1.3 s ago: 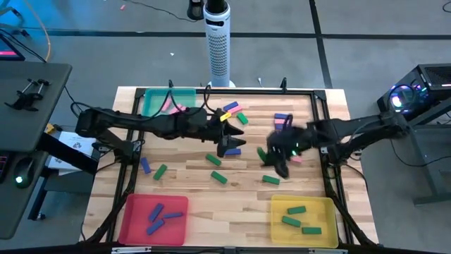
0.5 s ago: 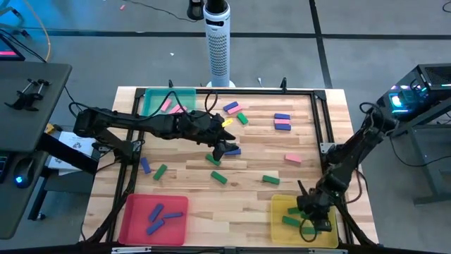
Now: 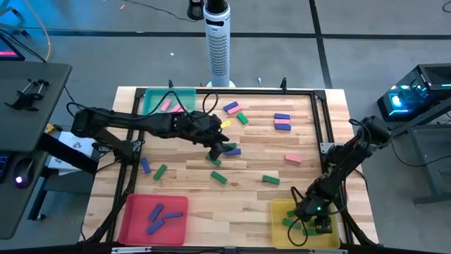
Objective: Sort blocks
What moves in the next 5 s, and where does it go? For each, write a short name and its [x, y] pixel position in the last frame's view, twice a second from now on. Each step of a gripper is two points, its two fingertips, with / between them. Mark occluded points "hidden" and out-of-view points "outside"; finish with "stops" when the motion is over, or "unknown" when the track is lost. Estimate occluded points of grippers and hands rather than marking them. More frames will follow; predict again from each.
blue block: [145, 165] hidden hidden hidden hidden hidden hidden [173, 164] hidden hidden hidden
green block: [160, 172] hidden hidden hidden hidden hidden [175, 174] stops
robot's left gripper: [229, 140]/[232, 148] [199, 150]/[205, 157] [161, 172]/[169, 177] [145, 174]/[156, 176] [146, 168]/[155, 168] [151, 169]/[152, 169] [182, 159]/[182, 160] [169, 159]/[179, 161] [188, 153]/[190, 154] [185, 200]/[185, 203] [162, 225]/[163, 230]
robot's right gripper: [326, 228]/[326, 221] [314, 216]/[313, 209] [286, 148]/[289, 142] [283, 146]/[286, 140] [282, 146]/[285, 140] [282, 147]/[284, 141] [282, 146]/[284, 139] [282, 146]/[284, 140] [281, 145]/[284, 139] [279, 138]/[282, 132] [274, 129]/[276, 123]

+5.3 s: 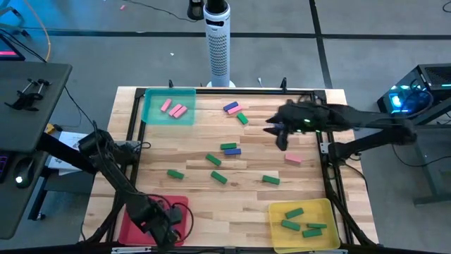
pink block: [235, 110] [235, 110] [235, 110] hidden hidden [235, 119] hidden [227, 120] [242, 117] [241, 121] [235, 122]
green block: [242, 119] [242, 119] [242, 119] [247, 130] [251, 137] [253, 142] stops
robot's left gripper: [166, 227]/[168, 235] [167, 212]/[173, 219] [181, 158]/[187, 162] [183, 152]/[189, 157] [184, 148]/[190, 154] [186, 150]/[192, 156] [187, 150]/[193, 156] [190, 155]/[195, 162] [217, 123]/[220, 134] [243, 119]/[241, 137] [246, 117]/[245, 130]
robot's right gripper: [263, 129]/[265, 122] [241, 122]/[243, 117] [235, 112]/[239, 109] [234, 125]/[237, 122] [234, 120]/[234, 114] [236, 121]/[234, 113] [243, 130]/[242, 129] [226, 129]/[226, 127] [242, 115]/[242, 113] [241, 120]/[241, 117] [237, 121]/[237, 119]

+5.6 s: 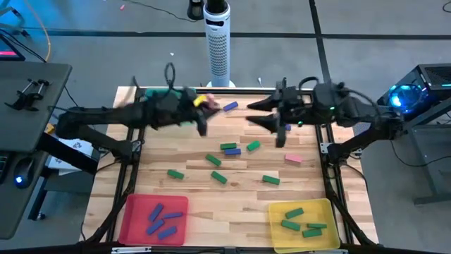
pink block: [211, 101] hidden [175, 110] [175, 110] hidden hidden hidden hidden hidden hidden hidden
green block: [271, 180] [271, 180] [271, 180] [271, 180] [271, 180] [271, 180] [271, 180] [271, 180] [274, 190] [298, 230] [302, 243]
robot's left gripper: [220, 106]/[221, 109] [174, 95]/[177, 96] [173, 110]/[177, 112] [167, 111]/[173, 114] [192, 110]/[198, 113] [206, 120]/[211, 125] [205, 119]/[210, 124] [205, 120]/[210, 126] [205, 125]/[209, 131] stops
robot's right gripper: [245, 117]/[246, 108] [255, 113]/[257, 105] [276, 147]/[279, 140] [292, 161]/[295, 155] [284, 138]/[288, 134] [273, 150]/[273, 146] [273, 178]/[271, 168] [270, 182]/[271, 175] [274, 191]/[274, 189] [303, 238]/[302, 235] [302, 239]/[301, 232]

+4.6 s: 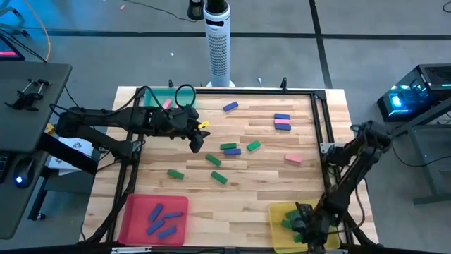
pink block: [293, 158] [293, 158] [293, 158] [293, 158] hidden [263, 130] [262, 121] [255, 125] [215, 97] [191, 97] [175, 103]
robot's left gripper: [205, 127]/[210, 133] [205, 127]/[210, 133] [205, 127]/[210, 133] [205, 124]/[210, 130] [210, 128]/[214, 134] [252, 144]/[254, 151] [264, 126]/[265, 135] [264, 130]/[264, 134] [221, 108]/[223, 110] [176, 103]/[178, 105] [168, 103]/[173, 106]
robot's right gripper: [303, 240]/[302, 236] [302, 234]/[301, 227] [292, 159]/[294, 153] [286, 161]/[290, 152] [280, 153]/[281, 151] [261, 118]/[261, 117] [259, 117]/[259, 115] [253, 123]/[253, 120] [264, 115]/[264, 110] [259, 101]/[263, 98] [240, 125]/[244, 122]

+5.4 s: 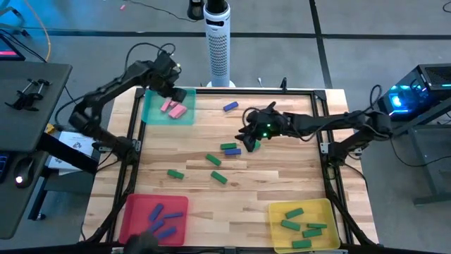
blue block: [233, 152] [233, 152] [231, 152] [228, 144] [225, 125] [224, 126] [229, 126] [230, 120] [228, 124] [223, 130] hidden
robot's left gripper: [174, 98]/[180, 100] [189, 109]/[194, 113] [190, 115]/[194, 122] [214, 137]/[214, 145] [222, 123]/[220, 134] [221, 114]/[219, 124] [230, 118]/[227, 128] [229, 113]/[228, 123] [235, 114]/[234, 123] [223, 135]/[223, 139] [161, 206]/[161, 209]
robot's right gripper: [236, 136]/[239, 131] [237, 155]/[238, 146] [238, 158]/[239, 155] [232, 149]/[233, 147] [227, 130]/[228, 128] [226, 134]/[226, 132] [226, 133]/[226, 131] [229, 127]/[229, 125] [229, 131]/[229, 128] [233, 124]/[235, 118] [237, 116]/[240, 110]

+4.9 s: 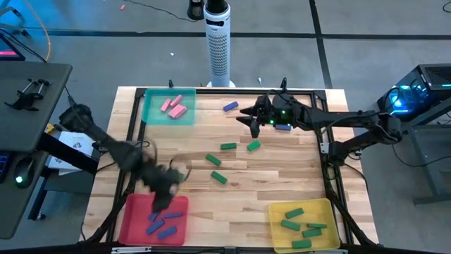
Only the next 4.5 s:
blue block: [230, 107] [230, 107] [230, 107] [230, 107] [234, 111] [236, 116] [231, 116] [226, 114] stops
robot's left gripper: [171, 195]/[171, 198] [143, 208]/[147, 214] [161, 193]/[167, 198] [186, 156]/[191, 159] [187, 154]/[192, 158] [188, 153]/[191, 159] [188, 153]/[192, 159] [199, 136]/[202, 142] [211, 102]/[214, 114] [220, 102]/[223, 117]
robot's right gripper: [237, 117]/[240, 112] [241, 116]/[244, 110] [243, 110]/[247, 104] [232, 107]/[236, 103] [238, 112]/[241, 109] [237, 117]/[238, 111] [239, 121]/[239, 117] [226, 116]/[226, 114] [223, 115]/[222, 113] [223, 116]/[223, 114]

